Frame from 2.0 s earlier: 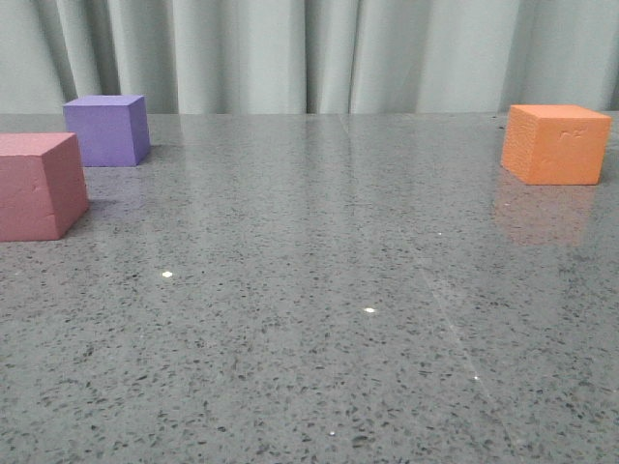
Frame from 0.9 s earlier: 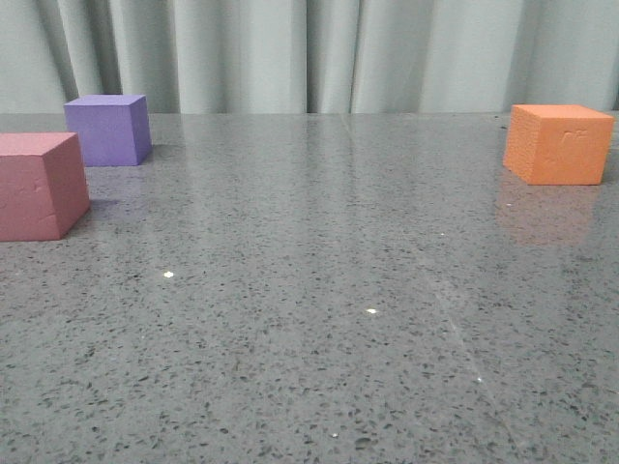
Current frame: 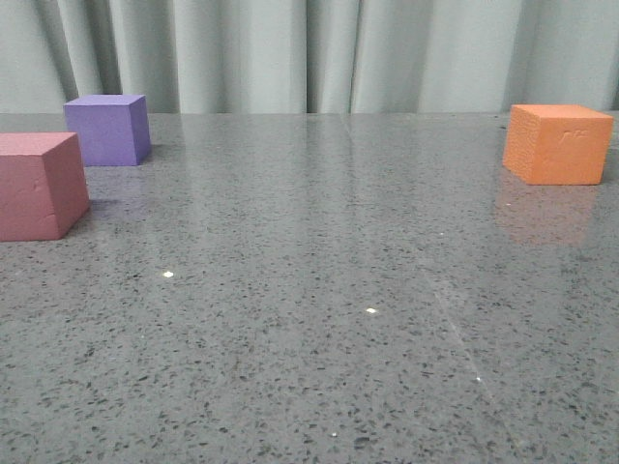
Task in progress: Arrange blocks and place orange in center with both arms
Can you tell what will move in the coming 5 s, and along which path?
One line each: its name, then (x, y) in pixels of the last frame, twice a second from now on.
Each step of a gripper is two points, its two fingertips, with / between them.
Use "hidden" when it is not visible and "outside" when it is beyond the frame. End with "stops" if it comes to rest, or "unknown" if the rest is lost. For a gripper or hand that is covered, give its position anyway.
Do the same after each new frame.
orange block: (557, 144) (557, 144) (557, 144) (557, 144) (557, 144) (557, 138) (530, 109) (394, 95) (323, 136) (309, 150) (308, 153)
robot's right gripper: outside outside outside (550, 53)/outside (522, 117)/(592, 121) (525, 139)/(580, 142) (510, 84)/(566, 87) (357, 67)/(413, 77) (286, 128)/(343, 135) (283, 145)/(340, 150) (274, 159)/(348, 165)

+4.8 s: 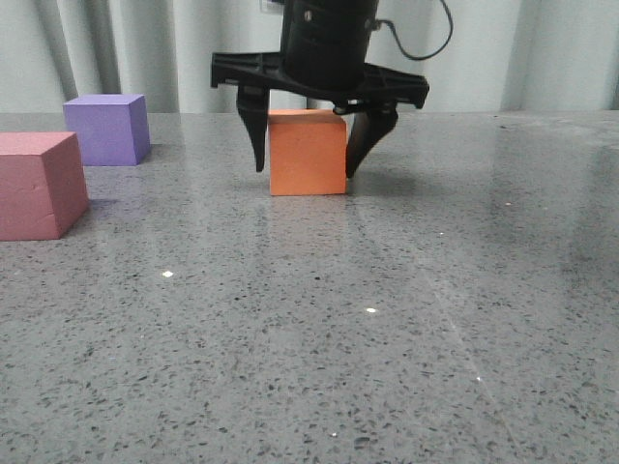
robot's right gripper: (278, 154)/(343, 160) (275, 139)/(351, 147) (280, 13)/(360, 22) outside (559, 22)/outside outside outside outside outside outside outside

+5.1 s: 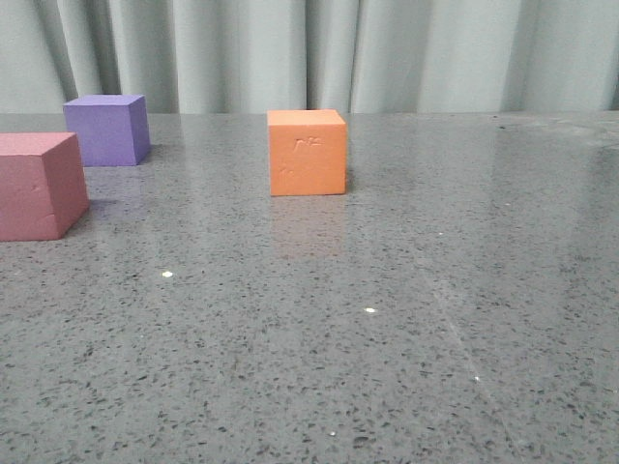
robot's left gripper: outside outside outside outside outside outside outside (248, 34)/(330, 15) (257, 80)/(333, 71) (264, 110)/(337, 103) (269, 142)/(340, 137)

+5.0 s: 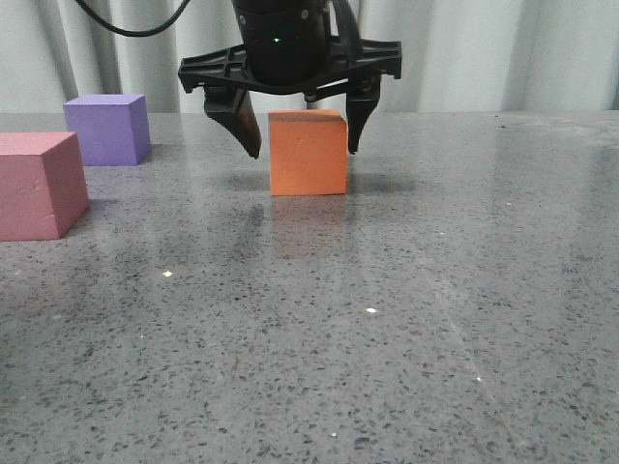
orange block: (308, 153) (298, 150) (203, 10) (73, 27) (46, 65) (48, 71) (61, 99) (62, 125) (64, 139) (70, 148) (73, 153)
robot's left gripper: (269, 142)/(340, 137) (280, 139)/(329, 136) outside outside (28, 52)/(85, 48) (28, 63)/(84, 59) (48, 88)/(101, 85) (58, 123)/(110, 121) (50, 128)/(102, 125) (61, 145)/(111, 143) (52, 154)/(133, 151)

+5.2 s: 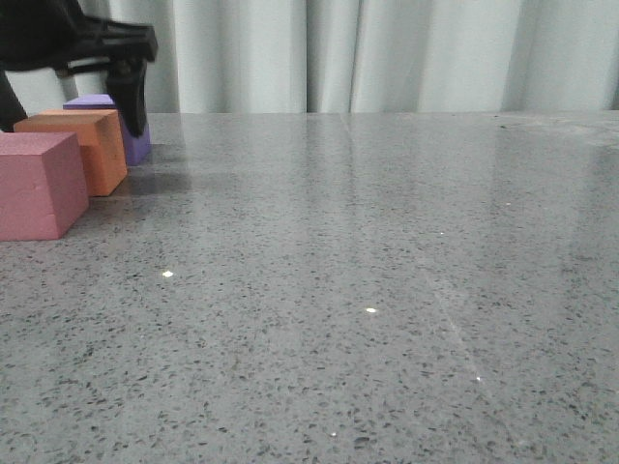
robot's left gripper: (38, 124)/(124, 119) outside outside outside outside outside outside outside outside outside outside

